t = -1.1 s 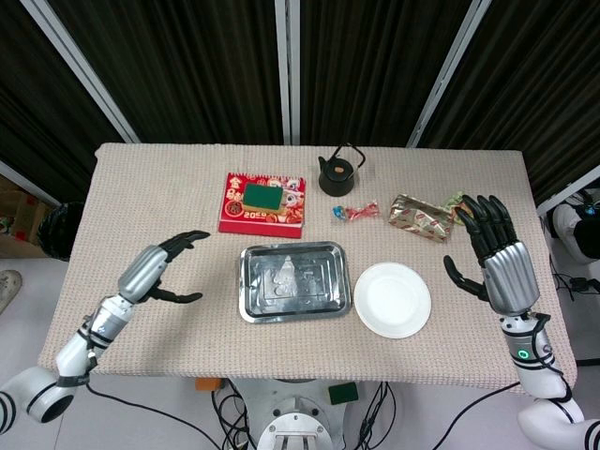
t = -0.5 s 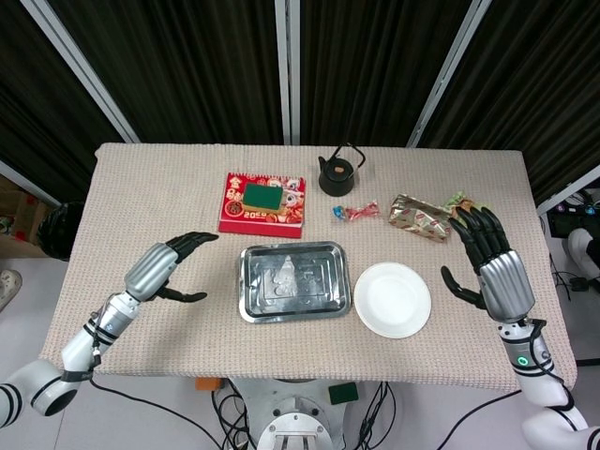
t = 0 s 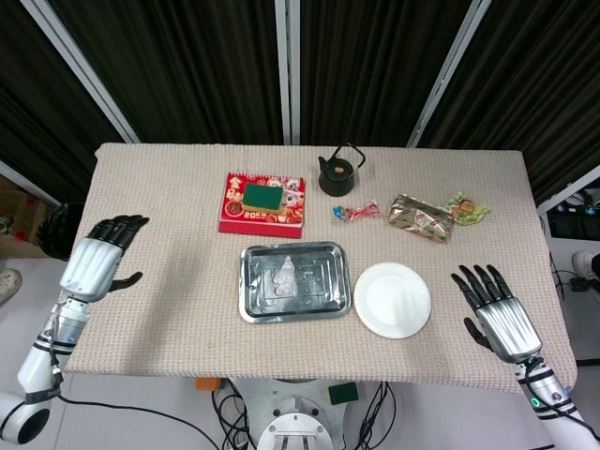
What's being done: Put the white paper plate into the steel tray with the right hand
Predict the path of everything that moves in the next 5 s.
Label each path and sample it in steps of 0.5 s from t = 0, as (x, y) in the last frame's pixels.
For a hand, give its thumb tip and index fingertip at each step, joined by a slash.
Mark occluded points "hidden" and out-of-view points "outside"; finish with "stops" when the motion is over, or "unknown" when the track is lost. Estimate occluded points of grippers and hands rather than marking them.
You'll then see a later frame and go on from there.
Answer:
white paper plate: (393, 300) (393, 300) (392, 300) (391, 299) (389, 293) (388, 282) (363, 266) (310, 258) (285, 264) (292, 274) (298, 278)
left robot hand: (142, 275)/(148, 219) (108, 278)/(104, 223) (108, 281)/(106, 228) (104, 284)/(102, 231) (103, 284)/(100, 231) (104, 286)/(102, 233) (101, 285)/(98, 232) (91, 284)/(85, 230) (79, 283)/(73, 229) (85, 284)/(79, 231) (88, 285)/(82, 232)
right robot hand: (466, 320)/(452, 275) (453, 343)/(431, 297) (424, 337)/(405, 300) (412, 330)/(399, 305) (408, 316)/(404, 304) (407, 302)/(405, 293) (383, 284)/(380, 274) (330, 273)/(325, 263) (303, 280)/(296, 269) (311, 294)/(304, 282) (318, 302)/(309, 291)

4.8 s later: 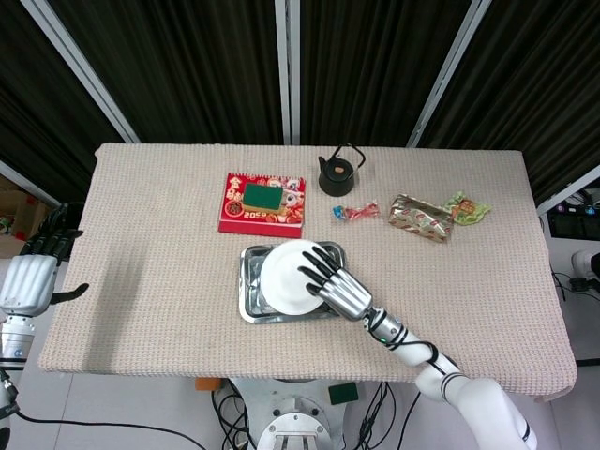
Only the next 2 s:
right robot hand: (315, 297)/(307, 288) (323, 311)/(312, 297) (325, 321)/(297, 279) (342, 309)/(315, 261) (423, 296)/(410, 239)

